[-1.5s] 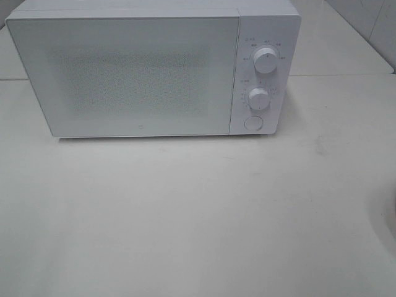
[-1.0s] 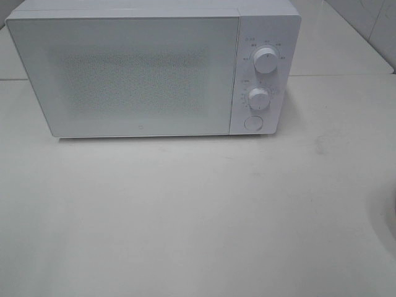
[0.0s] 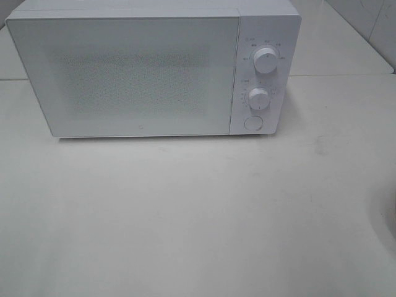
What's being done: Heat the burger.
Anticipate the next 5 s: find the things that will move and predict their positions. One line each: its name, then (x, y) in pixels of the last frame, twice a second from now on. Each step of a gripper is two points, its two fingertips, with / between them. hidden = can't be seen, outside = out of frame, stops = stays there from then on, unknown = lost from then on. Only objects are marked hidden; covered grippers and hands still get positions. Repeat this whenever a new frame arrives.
black robot gripper: outside outside (391, 90)/(395, 90) (389, 110)/(395, 110) (350, 135)/(356, 135) (322, 144)/(327, 144) (302, 133)/(307, 134) (300, 128)/(305, 130) (300, 130)/(302, 134) (292, 133)/(293, 138) (275, 135)/(276, 139)

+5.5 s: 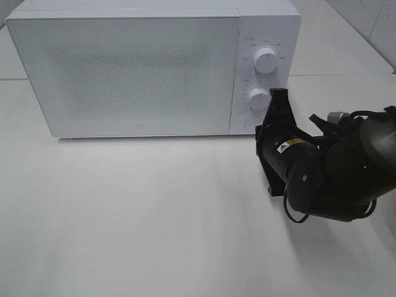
white microwave door: (132, 77) (132, 77) (132, 77) (132, 77) (131, 85) (105, 119) (91, 128) stops
black robot gripper: (262, 131)/(263, 135) (258, 125)/(259, 129) (255, 123)/(256, 127) (253, 123)/(254, 126) (251, 121)/(252, 124) (251, 121)/(252, 124) (252, 121)/(253, 124) (254, 122)/(254, 126) (264, 128)/(266, 132) (286, 135)/(289, 138) (308, 142)/(313, 144)

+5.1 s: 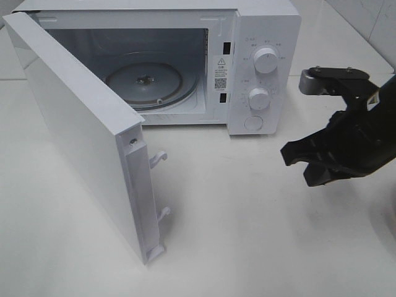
black robot gripper: (312, 144)/(317, 145) (368, 150)/(385, 153) (389, 168)/(395, 168) (386, 184)/(395, 178) (384, 193)/(395, 186) (387, 201)/(395, 193) (391, 208)/(395, 199) (394, 213)/(395, 204) (394, 213)/(395, 205) (394, 212)/(395, 204) (394, 206)/(395, 198)

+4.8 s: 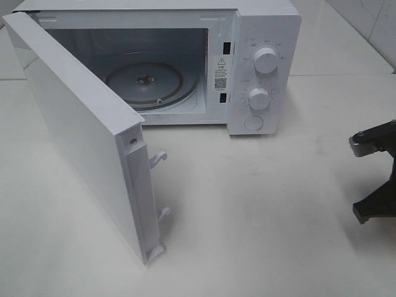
pink plate: hidden hidden hidden (394, 168) (369, 182) (333, 184) (308, 178) (283, 172) (260, 166) (244, 160) (237, 152)
burger: hidden hidden hidden (395, 135) (364, 147) (321, 150) (291, 147) (261, 145) (235, 142) (222, 140) (216, 133)
black robot gripper: (394, 209)/(395, 201) (394, 202)/(395, 194) (393, 199)/(395, 189) (391, 201)/(394, 187) (374, 218)/(376, 203) (348, 213)/(350, 198) (331, 204)/(333, 189) (315, 194)/(316, 179) (300, 183)/(301, 170) (291, 170)/(292, 157) (293, 156)/(292, 144)

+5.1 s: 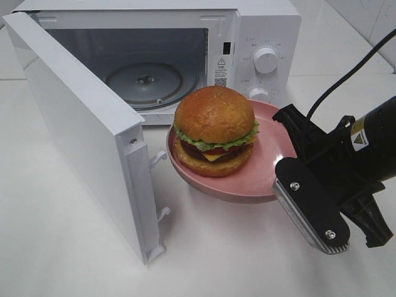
pink plate: (235, 150) (220, 131) (199, 122) (179, 113) (162, 103) (152, 95) (147, 88) (143, 83) (140, 80) (137, 79) (137, 77)
burger: (215, 131) (203, 111) (183, 103) (162, 95) (144, 87) (135, 78) (129, 68) (129, 63) (124, 61) (121, 60) (120, 59)
black robot gripper: (293, 153)/(293, 141) (273, 133)/(272, 121) (247, 124)/(246, 112) (220, 114)/(219, 102) (196, 103)/(196, 92) (184, 95)/(183, 85) (176, 88)/(175, 78) (167, 84)/(166, 74) (161, 83)/(160, 74) (154, 82)/(153, 73) (151, 81)/(150, 71)

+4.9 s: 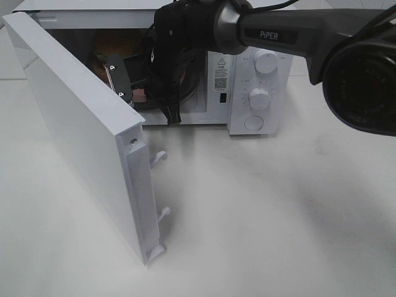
black robot gripper: (151, 81)/(150, 72) (149, 79)/(148, 68) (151, 85)/(150, 64) (158, 93)/(157, 60) (169, 103)/(171, 55) (181, 113)/(184, 51) (201, 116)/(210, 44) (224, 116)/(247, 45) (256, 138)/(292, 67) (317, 171)/(356, 92) (377, 206)/(394, 144)

